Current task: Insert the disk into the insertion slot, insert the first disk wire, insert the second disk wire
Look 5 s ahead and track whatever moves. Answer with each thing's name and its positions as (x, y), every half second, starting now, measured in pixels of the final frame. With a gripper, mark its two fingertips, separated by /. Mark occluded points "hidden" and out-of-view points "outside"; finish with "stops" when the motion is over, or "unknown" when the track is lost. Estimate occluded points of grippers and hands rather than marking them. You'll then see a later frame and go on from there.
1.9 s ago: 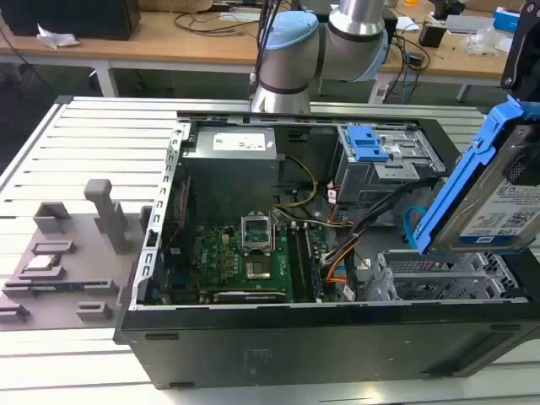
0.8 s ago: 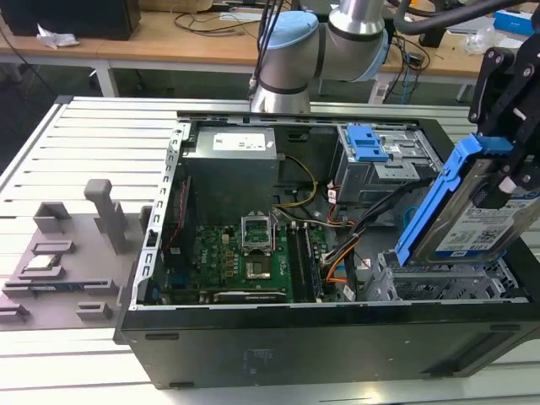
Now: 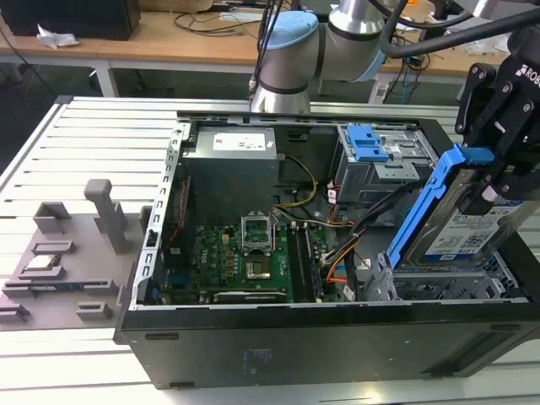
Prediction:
hard disk in blue caddy: (466, 214) (460, 220) (458, 225) (455, 231) (450, 238) (442, 251) (433, 265) (424, 278) (417, 289) stops
black Robotiq gripper: (464, 210)/(460, 201) (458, 216)/(454, 207) (455, 222)/(450, 213) (451, 228)/(447, 219) (448, 233)/(443, 223) (446, 235)/(438, 223) (444, 238)/(433, 224) (442, 241)/(428, 224) (439, 240)/(426, 225) (435, 234)/(431, 228) (437, 233)/(434, 230)

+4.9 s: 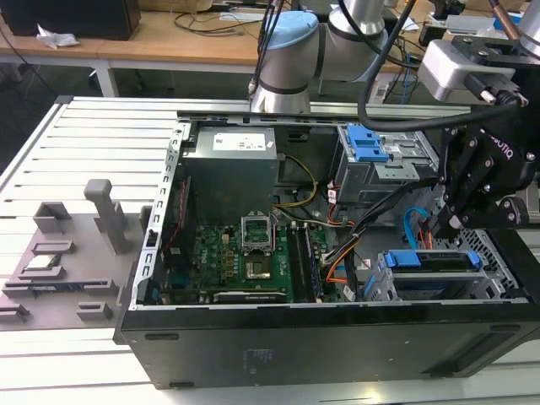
black Robotiq gripper: (435, 233)/(432, 230) (445, 234)/(443, 231) (450, 233)/(447, 229) (448, 227)/(444, 221) (446, 221)/(440, 213) (447, 224)/(438, 212) (449, 229)/(435, 212) (446, 229)/(435, 216) (443, 230)/(435, 220) (440, 231)/(435, 224) (441, 236)/(437, 231)

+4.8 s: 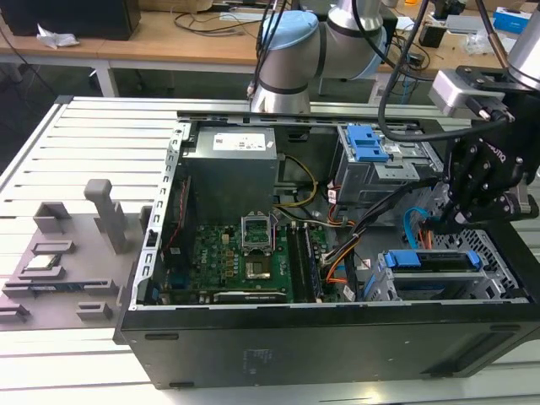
red and orange power cable with black connector: (429, 232) (433, 237) (436, 241) stops
black Robotiq gripper: (439, 231)/(435, 226) (443, 243)/(440, 238) (447, 253)/(444, 248) (446, 254)/(443, 249) (446, 256)/(443, 251) (452, 247)/(449, 243) (461, 236)/(457, 232) (464, 231)/(461, 227) (466, 232)/(461, 225) (467, 235)/(459, 222) (460, 234)/(452, 221)

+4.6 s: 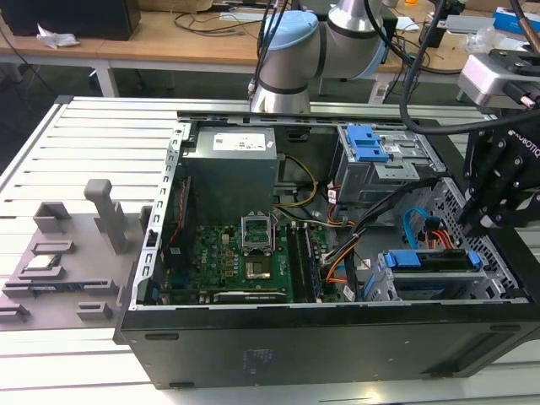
black Robotiq gripper: (467, 235)/(458, 221) (458, 234)/(450, 221) (449, 233)/(442, 221) (440, 232)/(434, 221) (431, 231)/(426, 221) (428, 235)/(423, 225) (430, 243)/(423, 231) (431, 251)/(423, 238) (432, 253)/(425, 241) (432, 254)/(427, 244) (433, 256)/(429, 247)

